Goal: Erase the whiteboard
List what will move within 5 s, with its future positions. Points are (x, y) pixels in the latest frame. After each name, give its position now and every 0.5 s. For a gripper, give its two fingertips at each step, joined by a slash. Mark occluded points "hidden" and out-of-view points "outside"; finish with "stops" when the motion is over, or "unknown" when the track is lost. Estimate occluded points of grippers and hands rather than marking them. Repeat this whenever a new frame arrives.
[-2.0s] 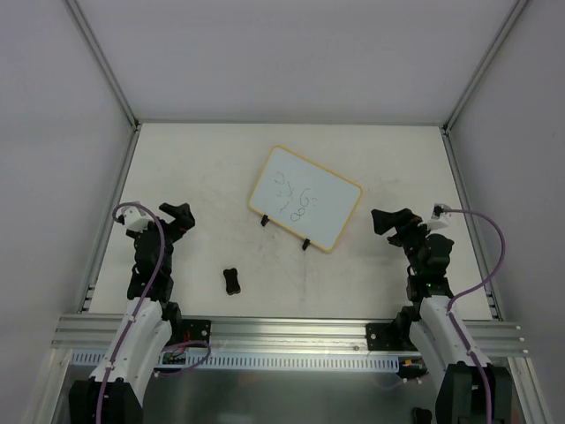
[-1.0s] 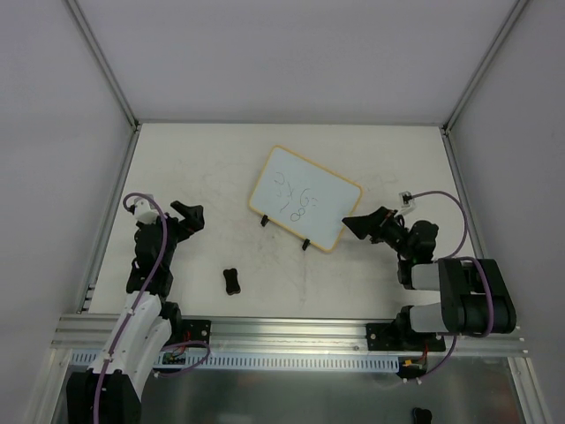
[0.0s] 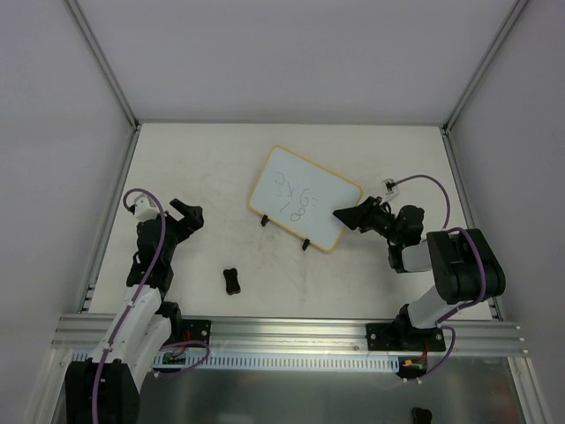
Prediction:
left gripper: (203, 224)/(200, 208) (204, 225)/(203, 209) (206, 226)/(209, 209) (206, 226)/(223, 206) (203, 231)/(226, 215) (216, 263)/(244, 254) (215, 276)/(243, 268) (218, 281)/(244, 276) (221, 280)/(241, 278) (220, 282)/(244, 280) (222, 281)/(239, 279)
right gripper: (333, 213)/(351, 229) (335, 215)/(343, 221) (335, 215)/(339, 218) stops

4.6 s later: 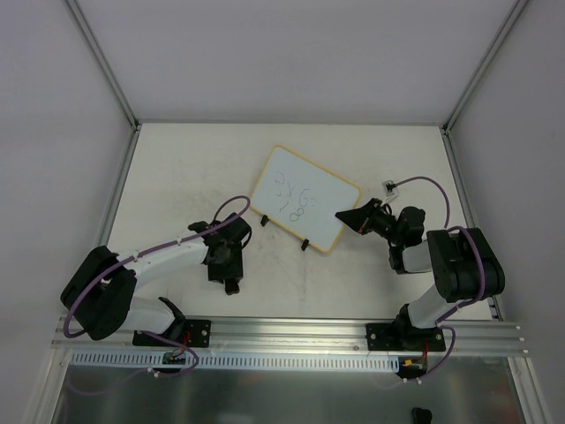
black bone-shaped eraser: (231, 281) (230, 280) (233, 271) (246, 236) (257, 204) (259, 190) (262, 184) (270, 183) (276, 183) (284, 186) (306, 198)
left gripper: (222, 282)/(240, 280) (222, 280)/(239, 279) (226, 270)/(241, 269) (239, 236)/(253, 236) (251, 204)/(264, 205) (254, 190)/(264, 190) (258, 184)/(266, 183) (266, 183)/(274, 183) (272, 182)/(280, 184) (279, 185)/(288, 187) (301, 197)/(310, 199)

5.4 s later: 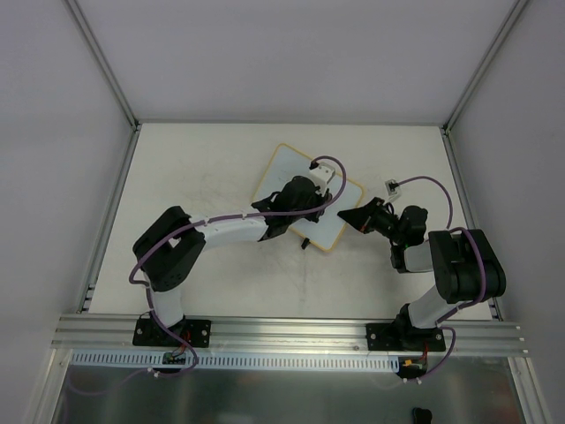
black bone-shaped eraser: (320, 209) (321, 206) (302, 183) (281, 170) (273, 168) (273, 170) (274, 171) (285, 175) (303, 188) (317, 198) (309, 190)
left gripper: (314, 208)/(323, 210) (316, 205)/(326, 207) (297, 184)/(306, 183) (277, 171)/(285, 169) (268, 169)/(277, 167) (268, 170)/(277, 169) (270, 171)/(279, 171) (279, 174)/(289, 176) (298, 186)/(308, 189) (312, 196)/(322, 199) (304, 188)/(314, 189)

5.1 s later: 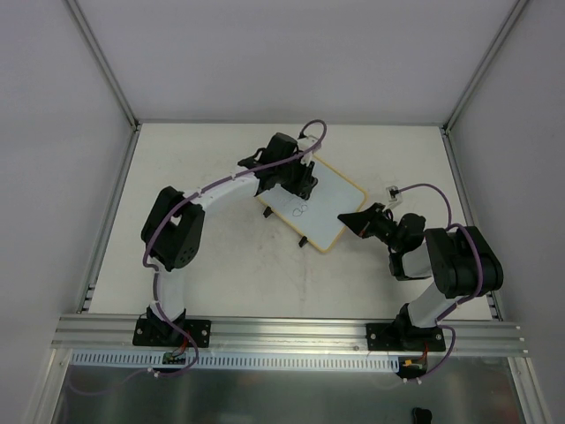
black bone-shaped eraser: (308, 188) (288, 177) (284, 180) (303, 200) (311, 206) (301, 201) (285, 197) (287, 205) (299, 218) (313, 222) (304, 214)
left gripper: (303, 186)/(313, 187) (283, 176)/(292, 176) (280, 179)/(289, 179) (298, 199)/(308, 201) (305, 205)/(315, 207) (297, 200)/(306, 200) (281, 197)/(290, 197) (282, 205)/(292, 205) (293, 216)/(304, 219) (308, 221)/(318, 223) (299, 214)/(308, 213)

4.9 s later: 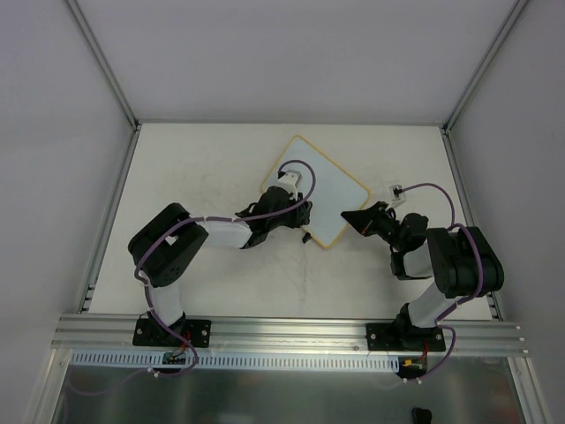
black bone-shaped eraser: (305, 214) (298, 212) (300, 213) (308, 223) (287, 210) (282, 208) (291, 209) (311, 215) (330, 219) (306, 217) (262, 234)
left gripper: (300, 214)/(309, 214) (294, 212)/(303, 211) (295, 212)/(305, 213) (303, 221)/(313, 223) (282, 209)/(292, 209) (276, 207)/(287, 207) (285, 208)/(296, 209) (305, 214)/(315, 215) (325, 218)/(335, 218) (302, 218)/(311, 216) (256, 234)/(266, 232)

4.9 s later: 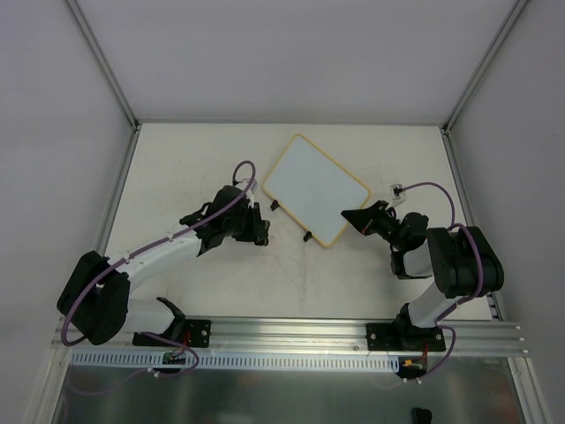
black bone-shaped eraser: (262, 232) (260, 239) (298, 206) (309, 201) (312, 201) (304, 217) (281, 229) (253, 246) (242, 255) stops
left gripper: (257, 232)/(267, 231) (254, 238)/(266, 238) (292, 204)/(303, 205) (303, 199)/(314, 200) (307, 199)/(317, 201) (299, 215)/(309, 216) (276, 227)/(286, 228) (247, 245)/(258, 244) (234, 255)/(248, 254) (229, 256)/(254, 254) (226, 256)/(254, 254)

